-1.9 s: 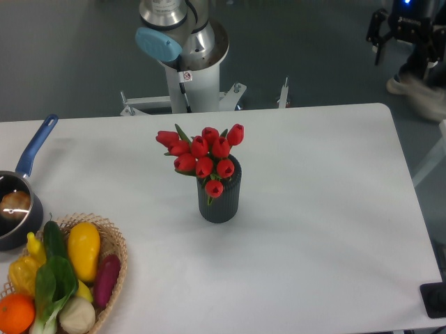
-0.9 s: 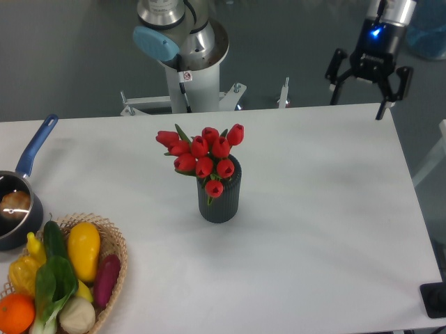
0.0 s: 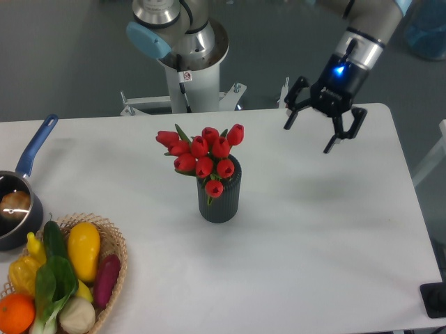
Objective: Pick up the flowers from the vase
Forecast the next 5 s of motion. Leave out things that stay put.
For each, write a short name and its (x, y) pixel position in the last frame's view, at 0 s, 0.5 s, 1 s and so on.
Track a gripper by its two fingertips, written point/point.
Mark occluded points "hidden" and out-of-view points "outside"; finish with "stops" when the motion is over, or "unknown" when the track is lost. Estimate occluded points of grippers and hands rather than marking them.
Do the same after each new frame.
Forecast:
gripper: (324, 152)/(288, 130) (295, 160)/(262, 134) (274, 158)/(243, 131) (260, 161)/(230, 132) (245, 162)/(217, 133) (238, 166)/(212, 136) (234, 171)/(209, 140) (234, 171)/(208, 140) (230, 172)/(206, 143) (226, 170)/(207, 147) (225, 169)/(207, 148)

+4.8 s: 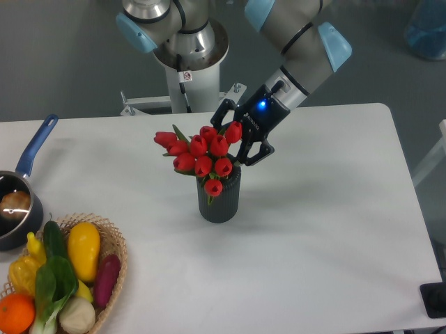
red tulip bouquet: (204, 157) (203, 154) (202, 154) (202, 153) (199, 153) (204, 149) (210, 145) (215, 141) (215, 135) (229, 129) (254, 123)
gripper: (225, 169)/(207, 148) (223, 168)/(208, 149) (223, 167)/(209, 151) (223, 166)/(211, 151) (220, 163)/(211, 153) (221, 162)/(212, 152) (224, 154)/(214, 144) (230, 151)/(220, 141) (231, 146)/(220, 136) (235, 139)/(223, 130) (258, 130)/(245, 121)

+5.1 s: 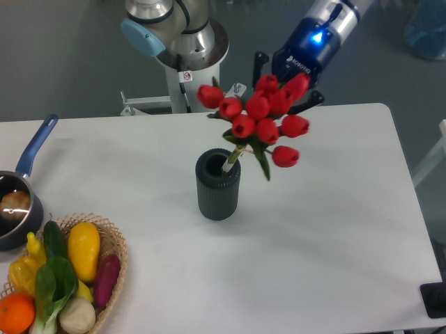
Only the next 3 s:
red tulip bouquet: (259, 122) (285, 110) (308, 107) (328, 119) (339, 140) (338, 145) (338, 146)
gripper: (265, 128)/(252, 118) (289, 118)/(275, 109) (306, 112)/(291, 103) (333, 131)/(318, 124) (346, 142)/(333, 137) stops

